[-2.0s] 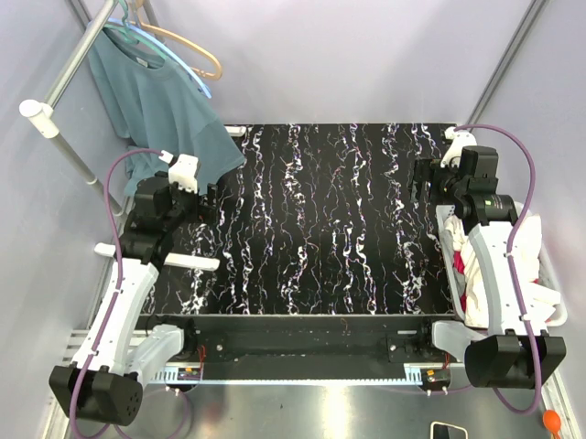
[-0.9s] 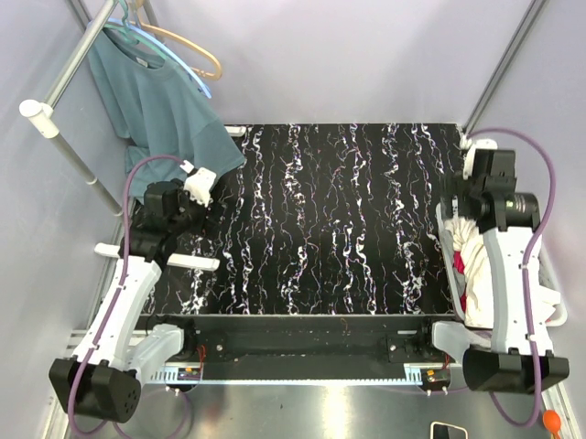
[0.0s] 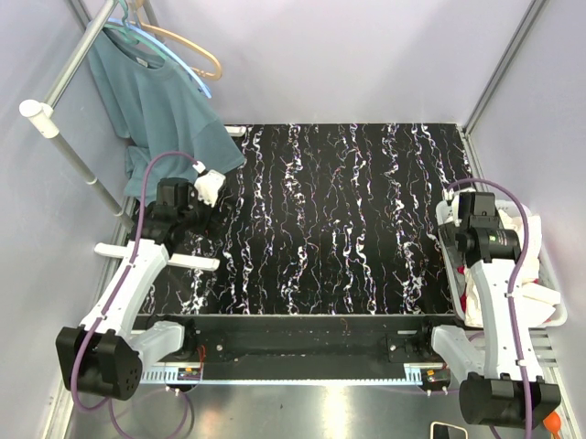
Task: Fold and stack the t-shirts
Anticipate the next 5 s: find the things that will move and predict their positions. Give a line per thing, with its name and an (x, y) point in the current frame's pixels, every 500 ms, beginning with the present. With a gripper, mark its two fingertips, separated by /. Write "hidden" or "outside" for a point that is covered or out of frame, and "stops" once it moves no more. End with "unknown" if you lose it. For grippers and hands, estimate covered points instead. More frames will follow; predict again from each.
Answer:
cream t-shirt: (502, 271) (502, 271) (502, 248) (491, 191) (428, 163) (343, 157) (313, 178) (295, 190) stops
robot's left gripper: (196, 210)/(223, 226) (194, 211)/(222, 227) (194, 208)/(222, 223) (187, 185)/(219, 197) (197, 171)/(228, 183) (201, 174)/(231, 187) (213, 176)/(241, 191) (234, 185)/(259, 202) (227, 183)/(252, 200) (223, 182)/(247, 199) (222, 183)/(246, 199)
robot's right gripper: (464, 259)/(496, 251) (482, 255)/(484, 255) (502, 209)/(502, 209) (529, 64)/(529, 64) (404, 69)/(404, 69) (339, 81)/(352, 73) (343, 164)/(367, 146) (339, 202)/(353, 191) (330, 215)/(339, 208) (323, 220)/(332, 213) (322, 225)/(326, 223)

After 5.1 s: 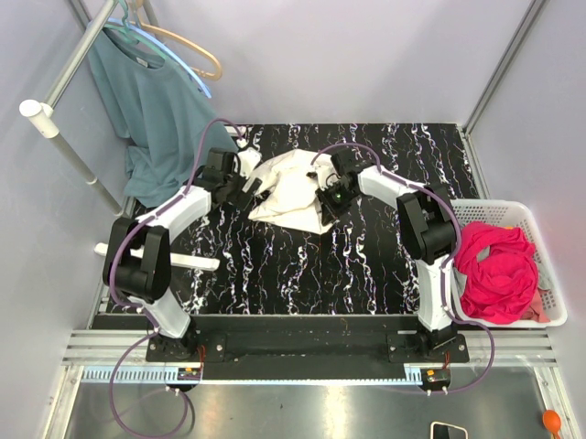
cream t-shirt: (295, 190) (298, 193) (300, 194) (304, 194) (308, 189) (310, 153) (330, 144) (304, 167) (301, 214) (303, 226) (307, 228)
robot's left gripper: (221, 182)/(245, 199) (228, 187)/(248, 204) (237, 186)/(253, 200) (249, 196)/(249, 196) (230, 151)/(230, 151) (206, 99)/(206, 99) (216, 73)/(216, 73) (161, 91)/(161, 91) (176, 93)/(176, 93) (239, 136)/(239, 136) (242, 137)/(242, 137)
robot's right gripper: (324, 224)/(324, 224) (335, 223)/(335, 223) (338, 222)/(338, 222) (341, 223)/(341, 223) (374, 169)/(374, 169) (438, 94)/(438, 94) (453, 67)/(453, 67) (470, 125)/(470, 125) (459, 162)/(459, 162) (408, 187)/(408, 187) (393, 194)/(411, 179)

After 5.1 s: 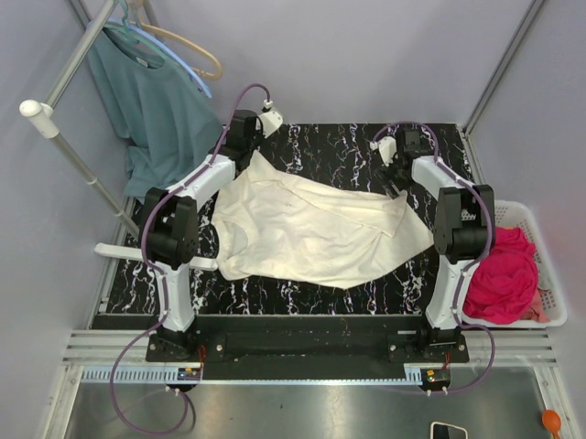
cream t-shirt: (308, 229) (308, 229) (308, 229) (308, 229) (308, 229) (308, 229) (308, 229) (308, 229) (308, 228) (314, 223) (326, 197)
robot's left gripper: (242, 137)/(242, 137) (241, 146)/(241, 146) (242, 150)/(242, 150) (241, 153)/(241, 153) (241, 156)/(241, 156) (240, 159)/(240, 159) (240, 159)/(240, 159) (240, 161)/(240, 161) (239, 163)/(239, 163) (240, 130)/(240, 130) (241, 100)/(241, 100)
robot's right gripper: (392, 194)/(411, 180) (386, 218)/(404, 206) (383, 231)/(396, 221) (383, 237)/(394, 229) (384, 239)/(394, 231) (385, 236)/(394, 228) (385, 231)/(394, 224) (387, 230)/(391, 226) (391, 226)/(391, 226) (413, 160)/(413, 160) (448, 129)/(448, 129)

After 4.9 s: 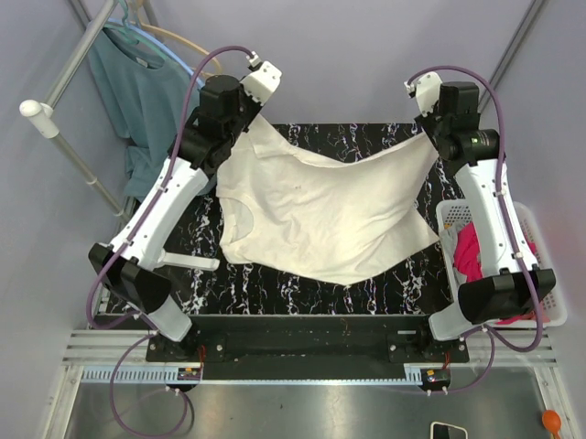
cream t-shirt: (322, 207) (343, 149) (341, 127) (327, 146) (331, 125) (336, 99) (333, 115) (330, 153) (331, 143) (316, 150) (330, 184)
robot's left gripper: (244, 100)/(244, 100) (219, 40)/(219, 40) (211, 41)/(211, 41) (109, 55)/(109, 55) (197, 39)/(197, 39) outside (209, 85)/(209, 85) (224, 133)/(224, 133) (175, 14)/(175, 14) (104, 72)/(104, 72) (130, 40)/(130, 40)
robot's right gripper: (444, 129)/(444, 129) (488, 57)/(488, 57) (502, 46)/(502, 46) (578, 80)/(578, 80) (507, 79)/(507, 79) (525, 17)/(525, 17) (480, 115)/(480, 115) (476, 147)/(476, 147) (519, 59)/(519, 59) (547, 105)/(547, 105) (541, 100)/(541, 100)

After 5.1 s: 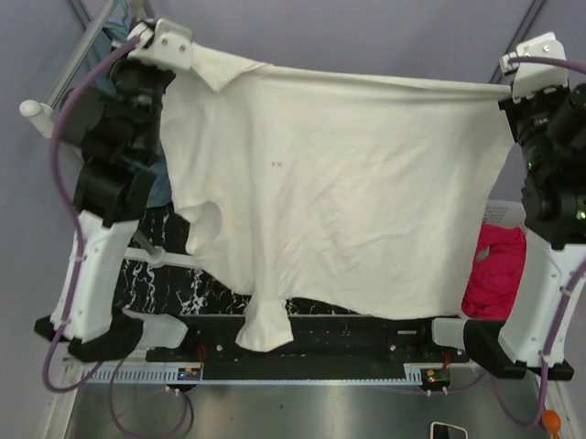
cream t-shirt: (331, 187) (324, 141) (305, 160) (307, 177) (321, 191) (337, 101) (326, 117) (305, 200) (335, 155) (355, 87) (335, 165)
robot's left gripper: (136, 21)/(136, 21) outside (162, 79)/(162, 79) (210, 208)/(210, 208) (205, 189)/(205, 189) outside (118, 36)/(118, 36) (61, 137)/(61, 137) outside outside (210, 201)/(210, 201)
robot's right gripper: (532, 92)/(532, 92) (521, 30)/(521, 30) (497, 104)/(497, 104) (451, 220)/(451, 220) (468, 179)/(468, 179) (516, 31)/(516, 31) (538, 65)/(538, 65) (565, 136)/(565, 136) (539, 58)/(539, 58) (541, 39)/(541, 39) (464, 199)/(464, 199)

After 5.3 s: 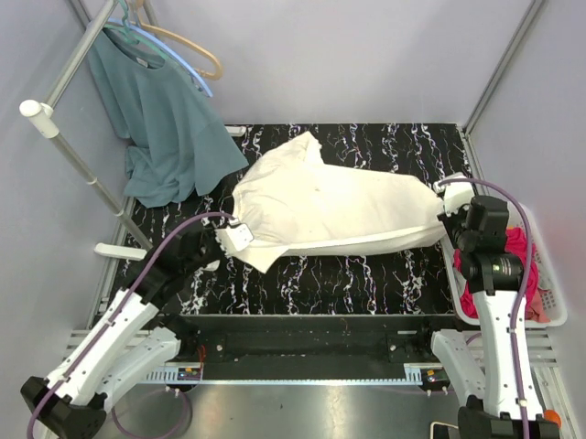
cream t-shirt: (324, 205) (324, 212) (323, 219) (319, 230) (317, 235) (317, 236) (317, 236) (317, 236) (315, 234) (310, 229) (306, 224)
robot's left gripper: (217, 236)/(217, 236) (220, 252)/(220, 252) (210, 265)/(210, 265) (200, 281)/(200, 288) (206, 232)/(212, 267) (225, 154)/(243, 182) (252, 138)/(267, 162) (268, 137)/(279, 162) (272, 139)/(279, 164) (261, 135)/(268, 160) (235, 129)/(244, 153)
robot's right gripper: (460, 222)/(460, 222) (456, 245)/(456, 245) (440, 270)/(440, 270) (430, 286)/(441, 277) (427, 262)/(452, 243) (420, 194)/(446, 178) (407, 195)/(429, 181) (406, 194)/(426, 180) (406, 193)/(426, 178) (408, 196)/(428, 181) (411, 189)/(431, 175)

